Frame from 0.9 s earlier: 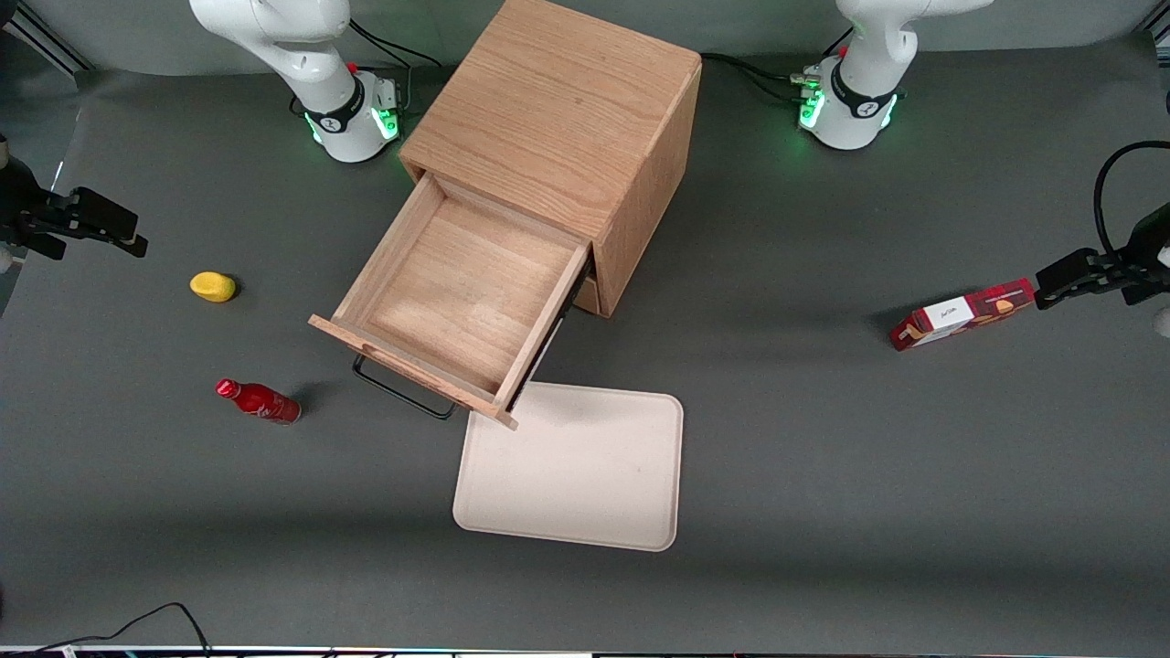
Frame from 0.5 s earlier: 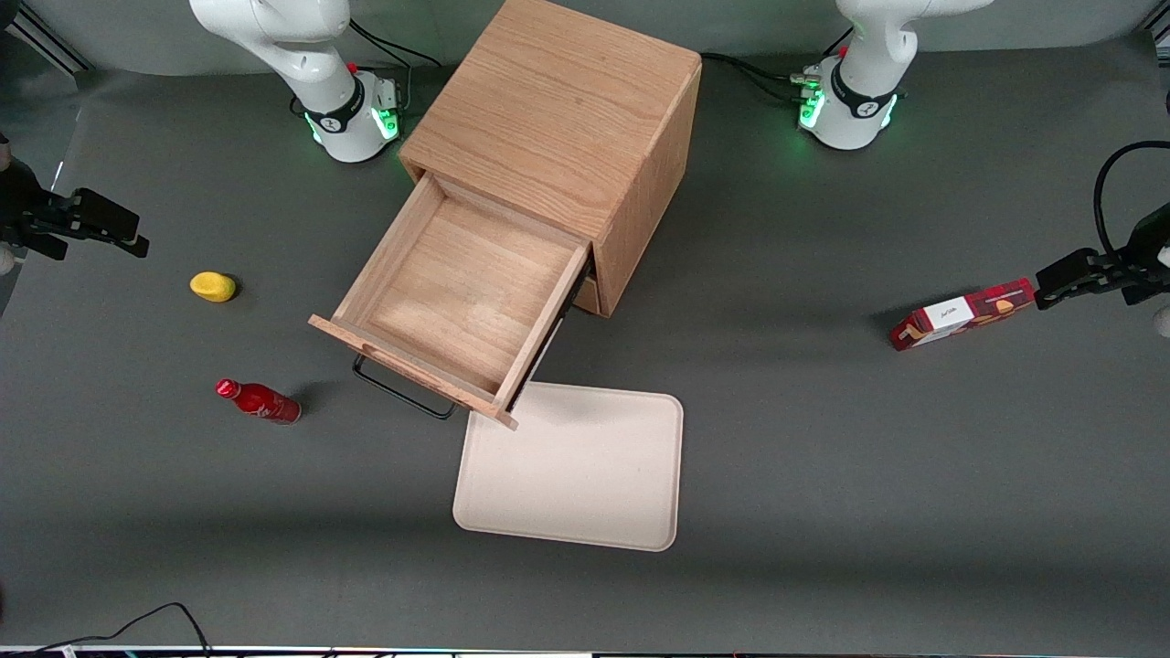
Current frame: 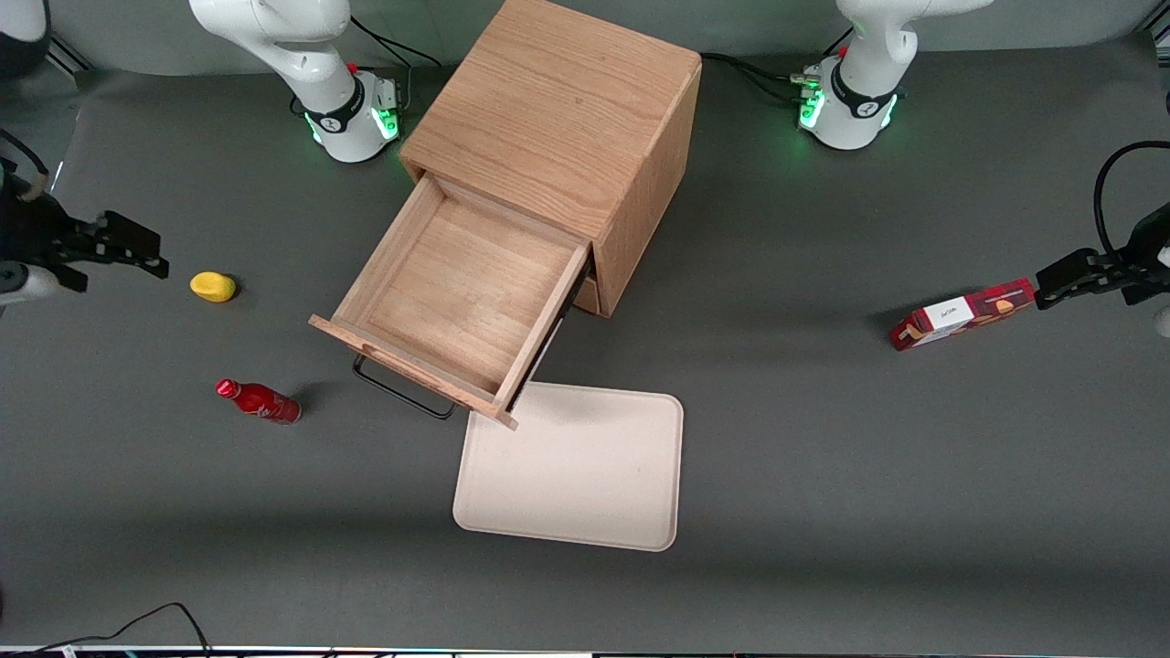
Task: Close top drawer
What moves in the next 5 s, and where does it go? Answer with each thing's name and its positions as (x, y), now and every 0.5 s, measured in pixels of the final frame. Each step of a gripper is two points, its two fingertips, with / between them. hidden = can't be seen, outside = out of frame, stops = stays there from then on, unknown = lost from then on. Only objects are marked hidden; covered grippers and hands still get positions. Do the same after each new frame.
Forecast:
wooden top drawer: (459, 296) (459, 296) (459, 296) (459, 296) (459, 296) (459, 296) (460, 293) (467, 283) (474, 273) (483, 258) (497, 237)
gripper: (92, 287)/(166, 274) (201, 384)/(256, 346) (301, 423)/(342, 380) (346, 425)/(380, 383) (353, 426)/(385, 383) (368, 424)/(398, 380) (375, 423)/(404, 380) (384, 419)/(412, 376) (397, 408)/(424, 364) (410, 386)/(438, 341) (430, 367)/(458, 323)

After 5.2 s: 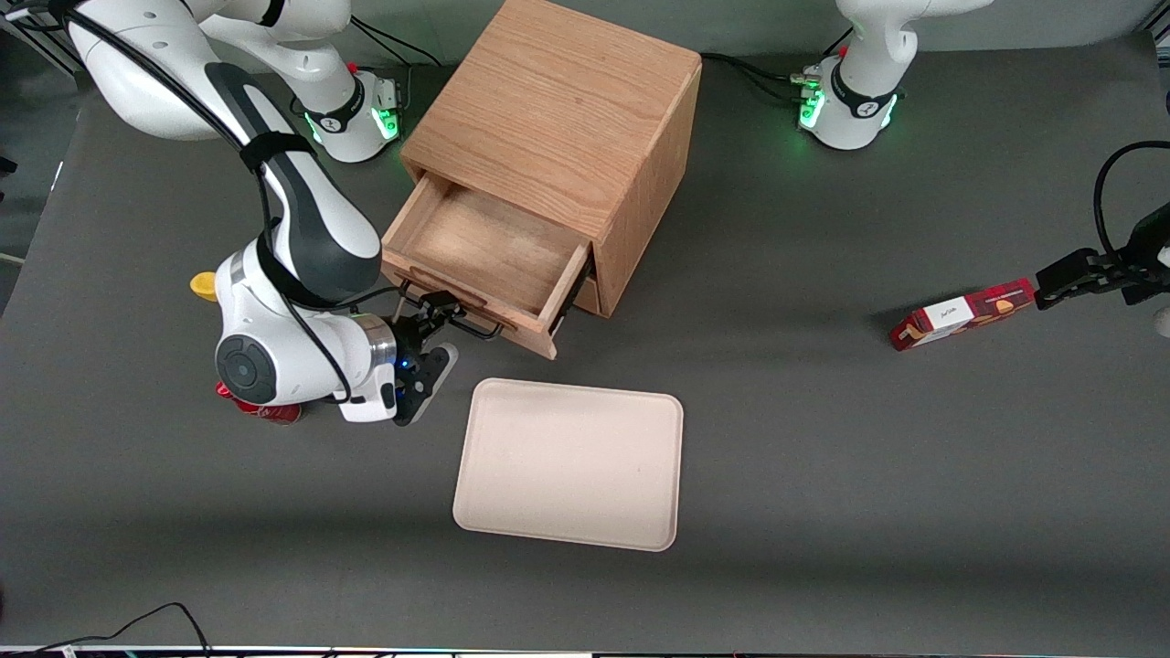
wooden top drawer: (503, 228) (514, 210) (521, 198) (529, 184) (536, 174) (540, 167) stops
gripper: (434, 356)/(462, 312) (439, 335)/(468, 291) (448, 321)/(478, 277) (456, 308)/(487, 265) (467, 291)/(499, 248) (473, 279)/(506, 237) (475, 276)/(508, 234) (474, 278)/(508, 236) (463, 286)/(499, 242) (397, 320)/(442, 279) (261, 319)/(325, 302)

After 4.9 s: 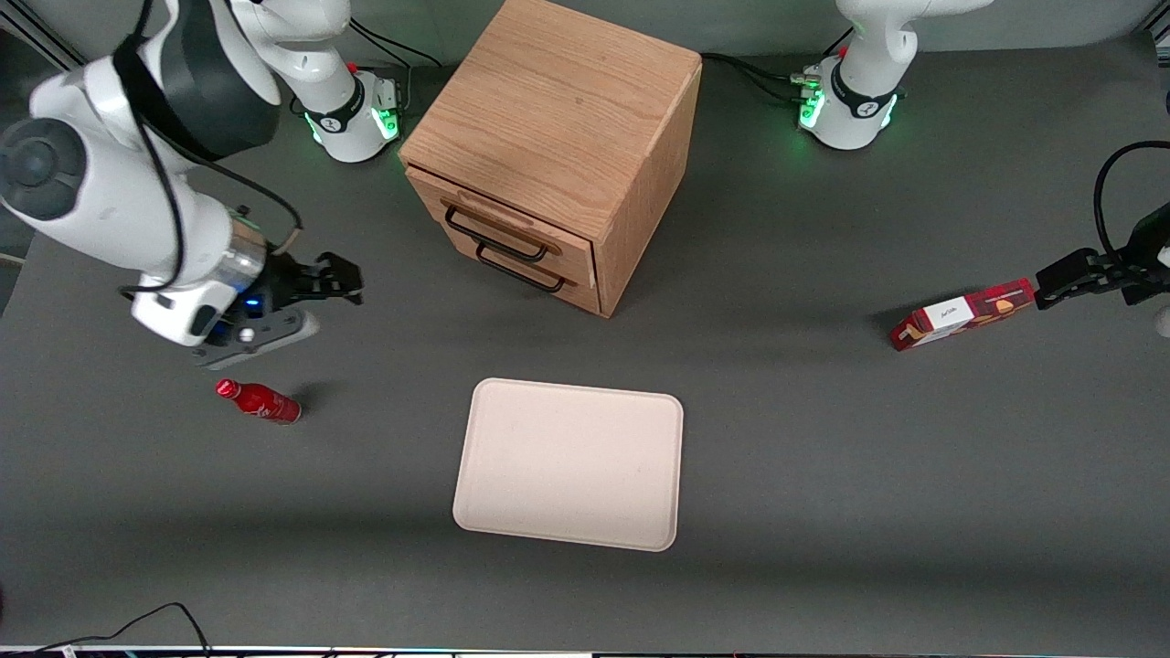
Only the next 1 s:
gripper: (297, 322)/(358, 299) (176, 306)/(242, 300) (153, 282)/(221, 279)

